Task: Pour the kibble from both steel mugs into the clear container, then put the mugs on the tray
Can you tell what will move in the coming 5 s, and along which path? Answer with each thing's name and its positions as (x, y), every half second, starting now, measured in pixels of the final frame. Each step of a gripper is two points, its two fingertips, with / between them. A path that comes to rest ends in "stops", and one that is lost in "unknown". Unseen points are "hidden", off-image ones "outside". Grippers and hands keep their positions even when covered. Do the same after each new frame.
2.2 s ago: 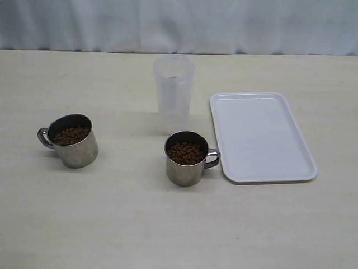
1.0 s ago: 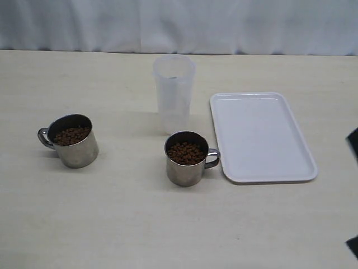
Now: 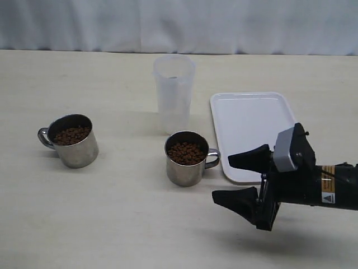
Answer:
steel mug with handle: (187, 159) (187, 158) (187, 157) (187, 157) (187, 157) (187, 157) (184, 150) (186, 148) (197, 139) (223, 105) (232, 65)
robot's right gripper: (215, 190)/(225, 164) (208, 176)/(217, 154) (205, 160)/(214, 138) (212, 145)/(225, 124) (218, 169)/(220, 143) (195, 172)/(199, 146) (183, 164)/(186, 137) (170, 162)/(174, 136) (183, 152)/(186, 130) (212, 110)/(226, 91) (227, 79)/(246, 59)

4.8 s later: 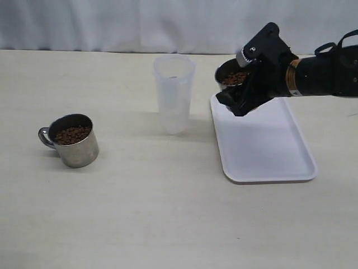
steel mug with handle: (235, 84) (227, 37) (217, 37) (208, 38) (199, 38) (197, 36) (196, 35) (195, 33) (192, 32) stops
robot's right gripper: (222, 95)/(239, 75) (214, 48)/(234, 23) (201, 39)/(217, 10) (190, 40)/(200, 8) (193, 43)/(200, 10) (195, 43)/(198, 9) (195, 44)/(194, 10) (195, 43)/(192, 9) (192, 44)/(186, 11) stops

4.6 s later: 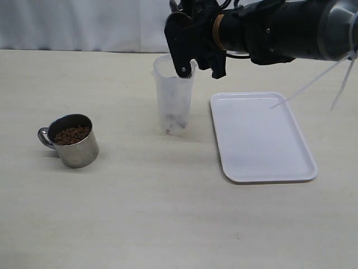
steel mug with handle: (191, 31) (191, 31) (190, 31) (190, 31) (186, 26) (185, 25) (183, 23) (182, 25) (179, 27) stops
robot's right gripper: (193, 44)/(184, 12) (193, 44)/(184, 12) (192, 44)/(181, 13) (192, 44)/(180, 14) (188, 39)/(175, 9) (190, 37)/(174, 9) (188, 33)/(171, 5) (184, 31)/(164, 6) (188, 34)/(167, 11) (190, 31)/(167, 10) (195, 39)/(172, 17)

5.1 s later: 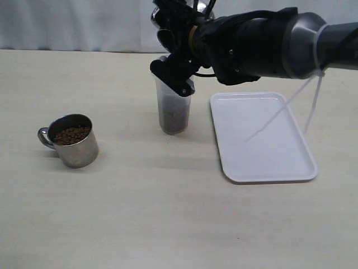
steel mug with handle: (180, 28) (183, 29) (183, 31) (182, 32) (183, 31) (184, 27) (182, 29) (181, 31) (196, 15) (241, 72) (221, 115)
robot's right gripper: (193, 39)/(169, 17) (193, 41)/(168, 21) (194, 43)/(166, 27) (193, 40)/(163, 29) (197, 36)/(167, 25) (197, 32)/(166, 18) (205, 35)/(175, 20) (190, 43)/(162, 24) (197, 15)/outside (228, 100)/(230, 64) (197, 150)/(195, 121)

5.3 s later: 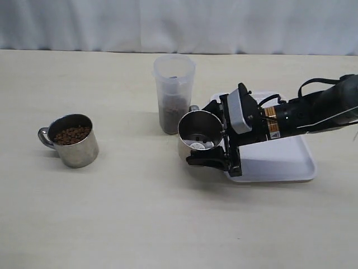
steel mug with handle: (200, 134) (189, 149) (189, 152) (189, 154) (186, 154) stops
robot's right gripper: (186, 157)/(185, 129) (178, 168)/(177, 141) (177, 173)/(177, 144) (182, 168)/(182, 139) (247, 76)/(253, 73) (349, 112)/(352, 112) outside outside outside stops

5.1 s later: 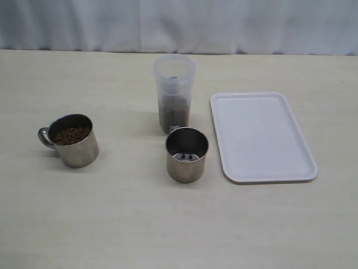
steel mug with handle: (72, 141) (72, 141) (72, 141) (72, 141) (72, 141) (72, 141) (74, 139) (82, 136) (94, 134) (97, 133) (98, 133)
robot's left gripper: outside outside outside outside outside (75, 180)/(88, 191) (53, 154)/(81, 168) (72, 143)/(96, 161) (87, 131)/(108, 153) (95, 124)/(115, 145) (99, 125)/(118, 146)

